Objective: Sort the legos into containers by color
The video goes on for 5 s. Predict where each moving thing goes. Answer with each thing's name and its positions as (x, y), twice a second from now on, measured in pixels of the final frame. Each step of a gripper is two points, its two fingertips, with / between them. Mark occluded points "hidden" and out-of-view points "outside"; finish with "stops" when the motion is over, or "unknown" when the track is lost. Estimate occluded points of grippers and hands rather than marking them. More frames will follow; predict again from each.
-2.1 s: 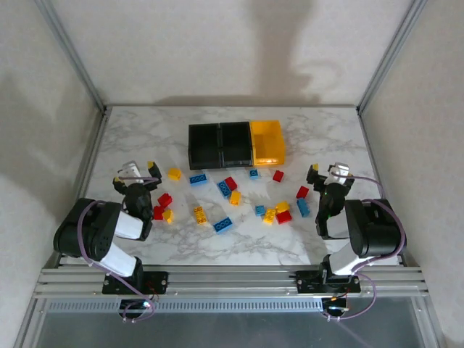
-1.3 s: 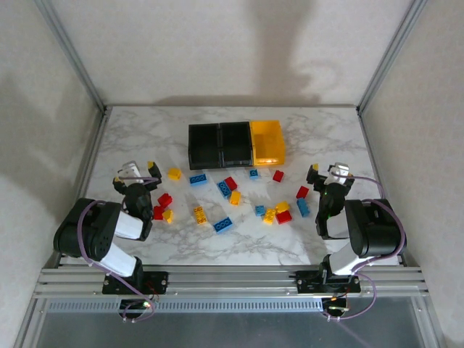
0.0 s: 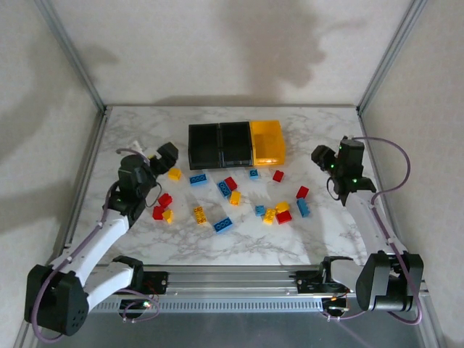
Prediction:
red lego brick: (302, 192) (302, 192) (302, 192) (300, 191) hidden (265, 146) (269, 149) stops
robot's left gripper: (155, 155)/(171, 145) (189, 179)/(205, 175) (197, 188)/(214, 184) (193, 187)/(210, 182) (183, 190)/(199, 182) (178, 191)/(194, 182) (177, 193)/(193, 183) (191, 189)/(208, 181) (212, 192)/(229, 188) (220, 193)/(237, 190) (219, 193)/(237, 189)
robot's right gripper: (318, 152)/(329, 160) (307, 182)/(320, 189) (298, 190)/(311, 196) (296, 181)/(303, 184) (274, 144)/(281, 146) (262, 141)/(270, 143) (260, 136)/(271, 139) (271, 146)/(284, 149) (279, 173)/(292, 176) (275, 177)/(287, 181) (273, 171)/(284, 175)

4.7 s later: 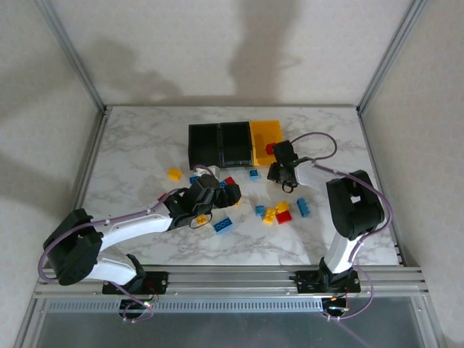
red lego brick: hidden (277, 177) (272, 166) (267, 154) (263, 146) (261, 150) stops
robot's left gripper: (220, 193)/(237, 190) (219, 192)/(236, 189) (216, 191)/(234, 187) (200, 194)/(218, 187) (188, 194)/(205, 186) (188, 196)/(205, 188) (213, 195)/(231, 193) (222, 197)/(240, 196) stops
robot's right gripper: (274, 175)/(287, 179) (273, 172)/(284, 175) (276, 172)/(282, 174) (271, 145)/(278, 147) (261, 141)/(270, 144) (262, 139)/(273, 142) (270, 153)/(284, 156) (278, 200)/(294, 204) (276, 210)/(292, 215) (266, 218)/(281, 220) (270, 215)/(286, 218)

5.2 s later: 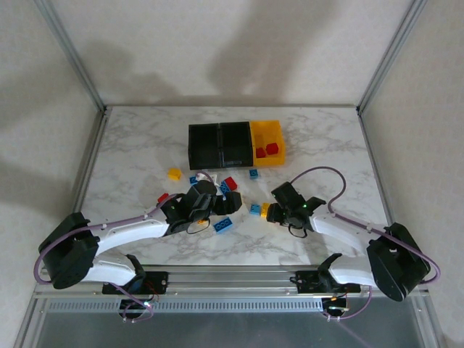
robot's left gripper: (221, 199)/(239, 198) (221, 200)/(239, 198) (221, 200)/(239, 198) (221, 200)/(239, 198) (221, 199)/(238, 198) (212, 191)/(230, 187) (200, 192)/(218, 186) (198, 193)/(216, 188) (187, 196)/(205, 187) (168, 197)/(185, 186) (171, 200)/(187, 189)
robot's right gripper: (273, 215)/(288, 219) (275, 215)/(289, 218) (282, 215)/(297, 221) (278, 214)/(294, 219) (278, 215)/(288, 217) (269, 164)/(279, 167) (264, 144)/(274, 147) (260, 132)/(273, 136) (256, 135)/(271, 138) (235, 174)/(249, 174) (229, 190)/(239, 189)

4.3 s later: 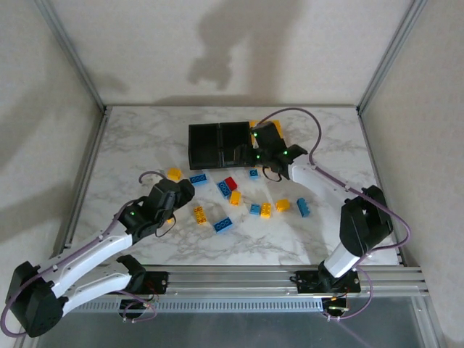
red lego brick: (231, 183) (231, 184) (232, 184) (232, 184) (241, 185) (249, 185) (254, 170) (259, 155) (260, 149) stops
robot's left gripper: (170, 196)/(187, 185) (170, 199)/(187, 188) (171, 201)/(187, 190) (171, 201)/(187, 190) (171, 201)/(187, 190) (173, 201)/(189, 190) (176, 199)/(192, 188) (179, 198)/(194, 188) (178, 199)/(194, 188) (168, 200)/(185, 188) (149, 202)/(166, 189)
robot's right gripper: (239, 156)/(253, 156) (228, 187)/(240, 186) (227, 188)/(239, 187) (230, 180)/(240, 181) (236, 182)/(246, 182) (248, 179)/(260, 180) (245, 184)/(253, 185) (253, 158)/(259, 159) (259, 143)/(266, 144) (259, 135)/(271, 138) (248, 159)/(260, 160)

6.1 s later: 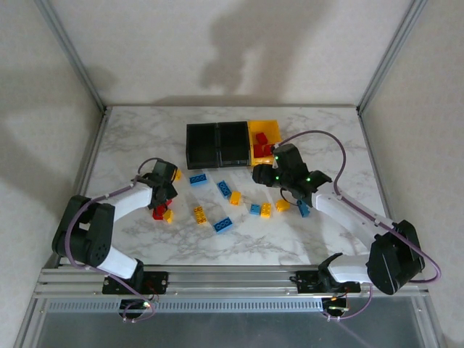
red lego brick: (165, 200) (167, 199) (174, 190) (203, 173) (243, 154) (263, 147) (270, 144) stops
robot's left gripper: (154, 199)/(167, 192) (159, 199)/(170, 193) (164, 186)/(174, 181) (191, 165)/(201, 161) (238, 148)/(248, 144) (261, 143)/(270, 139) (258, 139)/(273, 134) (211, 153)/(231, 147) (157, 203)/(173, 186) (150, 220)/(164, 201) (151, 223)/(162, 210)
robot's right gripper: (256, 173)/(268, 174) (256, 173)/(268, 174) (257, 173)/(269, 174) (264, 172)/(276, 175) (282, 179)/(294, 184) (288, 183)/(300, 188) (288, 184)/(300, 189) (263, 188)/(276, 188) (235, 198)/(247, 194) (235, 195)/(248, 191) (238, 194)/(250, 191)

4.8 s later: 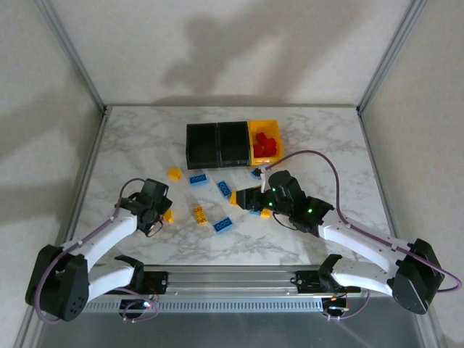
red lego brick: (160, 212) hidden hidden hidden hidden hidden (257, 137) hidden (257, 137) stops
robot's left gripper: (148, 223)/(162, 204) (151, 220)/(159, 211) (161, 194)/(168, 186) (212, 166)/(221, 160) (250, 146)/(259, 141) (256, 139)/(266, 134) (254, 137)/(267, 130) (243, 142)/(257, 136) (203, 183)/(218, 178) (196, 189)/(211, 184) (198, 190)/(213, 184)
robot's right gripper: (237, 194)/(249, 191) (238, 193)/(251, 190) (245, 189)/(259, 187) (270, 183)/(285, 185) (280, 186)/(295, 190) (284, 189)/(299, 193) (286, 190)/(300, 195) (282, 188)/(297, 192) (278, 190)/(294, 195) (276, 196)/(291, 199) (275, 201)/(288, 204)

